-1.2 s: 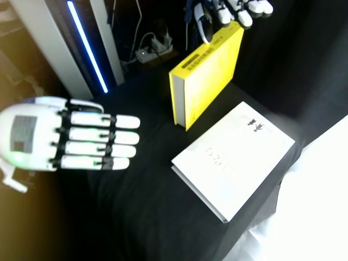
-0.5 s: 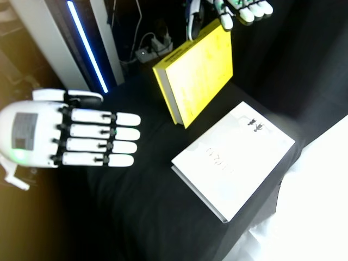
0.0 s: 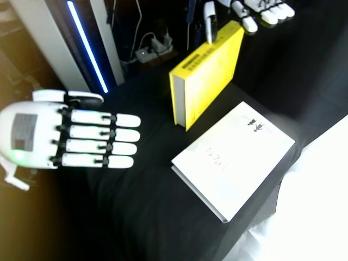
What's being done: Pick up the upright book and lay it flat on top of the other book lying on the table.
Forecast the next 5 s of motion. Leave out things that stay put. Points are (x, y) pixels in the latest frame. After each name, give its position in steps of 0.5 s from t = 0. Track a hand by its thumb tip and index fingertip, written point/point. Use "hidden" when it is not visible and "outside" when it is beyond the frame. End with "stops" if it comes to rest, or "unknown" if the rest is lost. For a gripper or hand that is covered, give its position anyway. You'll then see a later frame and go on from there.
yellow book: (206, 75) (208, 76) (209, 77) (209, 77) (209, 77) (211, 78) (210, 71) (216, 72) (221, 77) (211, 86) (200, 83)
left robot hand: (103, 101)/(140, 121) (103, 101)/(139, 121) (102, 102)/(139, 122) (102, 100)/(139, 121) (102, 102)/(138, 122) (102, 102)/(138, 122) (103, 104)/(138, 123) (113, 102)/(149, 111) (131, 95)/(167, 87) (164, 72)/(201, 41) (169, 69)/(211, 52)
right robot hand: (210, 44)/(253, 32) (213, 44)/(259, 33) (212, 41)/(264, 23) (203, 30)/(252, 8) (201, 44)/(244, 32) (209, 48)/(239, 55) (207, 39)/(232, 49) (211, 37)/(237, 45) (214, 38)/(241, 46) (205, 42)/(227, 53) (196, 34)/(217, 39)

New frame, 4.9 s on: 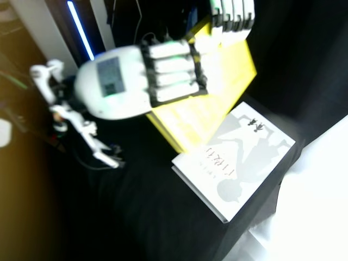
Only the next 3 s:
yellow book: (200, 83) (201, 83) (203, 97) (207, 132) (214, 140) (224, 130) (228, 128)
left robot hand: (170, 68)/(213, 48) (166, 75)/(202, 67) (167, 84)/(204, 80) (178, 96)/(225, 87) (188, 105)/(233, 96) (197, 111)/(232, 106) (197, 120)/(233, 122)
right robot hand: (197, 34)/(215, 45) (192, 36)/(225, 17) (189, 39)/(229, 6) (187, 43)/(223, 19) (186, 46)/(220, 24) (186, 49)/(221, 21) (187, 49)/(222, 19)

